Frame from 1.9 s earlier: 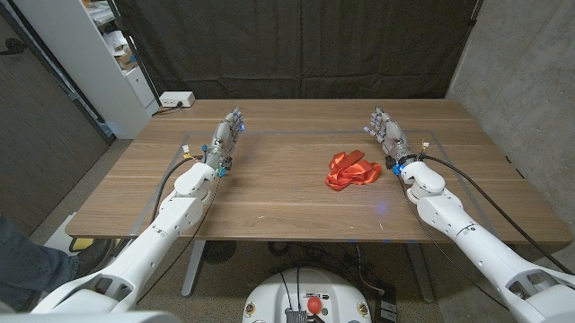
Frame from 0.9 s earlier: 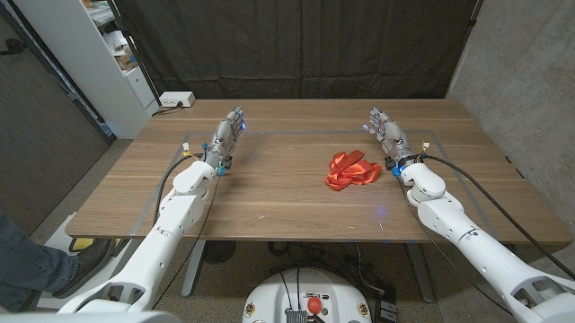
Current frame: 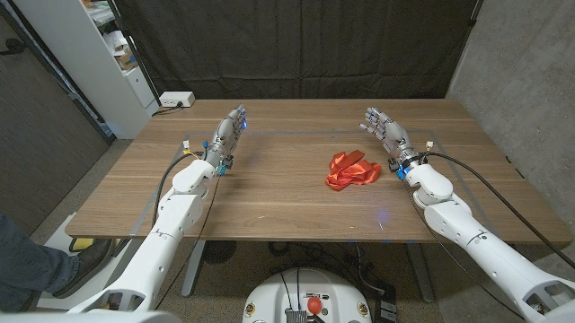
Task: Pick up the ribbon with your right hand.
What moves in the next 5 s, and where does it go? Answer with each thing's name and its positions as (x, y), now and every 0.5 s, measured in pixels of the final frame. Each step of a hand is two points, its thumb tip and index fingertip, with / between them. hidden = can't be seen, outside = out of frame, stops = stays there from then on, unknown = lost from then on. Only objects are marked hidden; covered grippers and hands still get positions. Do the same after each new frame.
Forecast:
right robot hand: (360, 126)/(368, 109) (358, 124)/(365, 106) (357, 123)/(361, 106) (355, 123)/(357, 107) (353, 121)/(354, 108) (351, 120)/(351, 109) (347, 124)/(348, 109) (345, 126)/(346, 109) (343, 129)/(344, 109) (341, 132)/(342, 110) (338, 135)/(340, 111)

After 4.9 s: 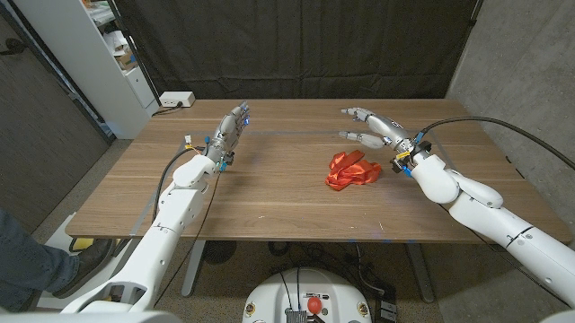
right robot hand: (339, 134)/(341, 110) (337, 138)/(339, 114) (336, 142)/(337, 117) (335, 147)/(335, 121) (334, 153)/(333, 126) (333, 157)/(332, 130) (331, 161)/(329, 133) (330, 164)/(327, 136) (329, 167)/(326, 139) (328, 170)/(324, 142) (327, 174)/(323, 145)

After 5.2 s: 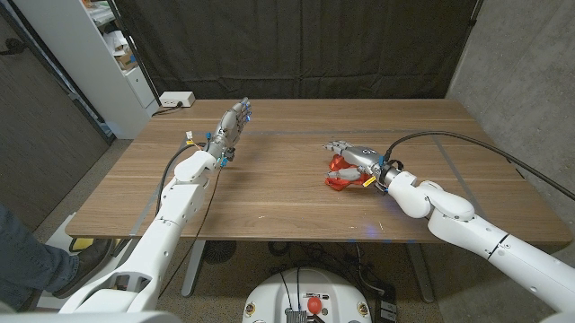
right robot hand: (326, 175)/(323, 146) (326, 177)/(324, 148) (327, 178)/(326, 150) (329, 179)/(329, 153) (332, 180)/(332, 156) (336, 178)/(336, 159) (340, 176)/(338, 161) (342, 174)/(339, 161) (343, 171)/(340, 161) (343, 168)/(340, 159) (345, 165)/(341, 156)

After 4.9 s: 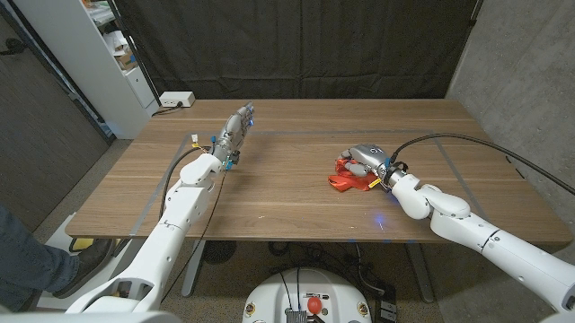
red satin ribbon: (353, 176) (353, 173) (354, 171) (354, 167) (353, 161) (354, 154) (357, 148) (361, 142) (363, 135) (364, 130) (364, 127)
right robot hand: (344, 166)/(341, 158) (347, 159)/(343, 150) (350, 152)/(346, 143) (353, 144)/(348, 136) (356, 136)/(350, 129) (359, 127)/(352, 121) (361, 118)/(353, 112) (363, 109)/(355, 103) (365, 100)/(356, 95) (366, 94)/(357, 90) (367, 89)/(358, 85)

